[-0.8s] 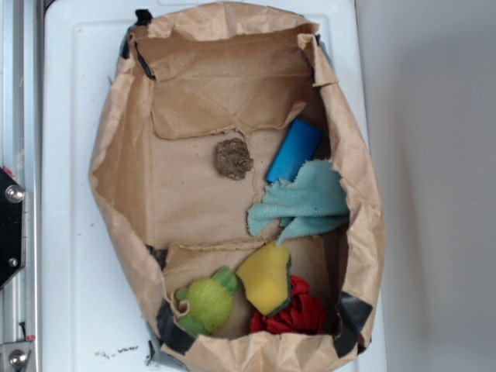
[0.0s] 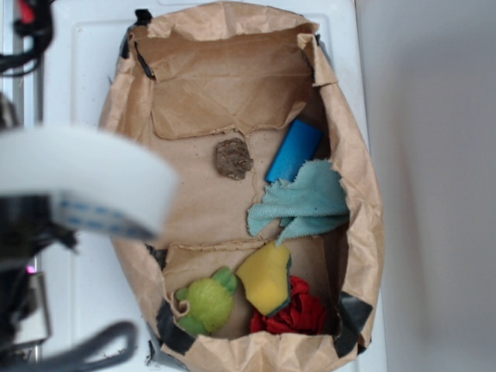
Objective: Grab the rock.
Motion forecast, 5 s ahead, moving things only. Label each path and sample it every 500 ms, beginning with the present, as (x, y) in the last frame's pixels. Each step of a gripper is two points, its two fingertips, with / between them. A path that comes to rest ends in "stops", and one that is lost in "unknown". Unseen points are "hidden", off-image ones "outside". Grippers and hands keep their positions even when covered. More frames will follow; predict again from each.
robot's right gripper: (34, 173)/(37, 302) (161, 166)/(144, 279) (236, 174)/(200, 266) (264, 172)/(222, 250) (263, 166)/(225, 244) (275, 157)/(239, 229) (285, 144)/(250, 212) (289, 142)/(255, 207) (288, 150)/(254, 212) (286, 158)/(249, 217) (276, 152)/(239, 210)

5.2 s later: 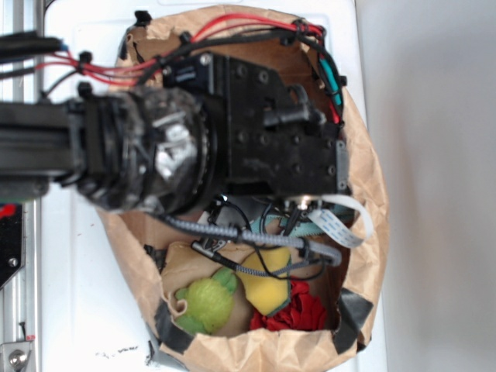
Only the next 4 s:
robot's right gripper: (273, 152)/(236, 209) (270, 134)/(235, 190) (278, 133)/(243, 190) (273, 130)/(237, 187) (267, 133)/(234, 189) (262, 138)/(230, 191) (255, 142)/(230, 187) (249, 140)/(230, 192) (256, 120)/(248, 182)

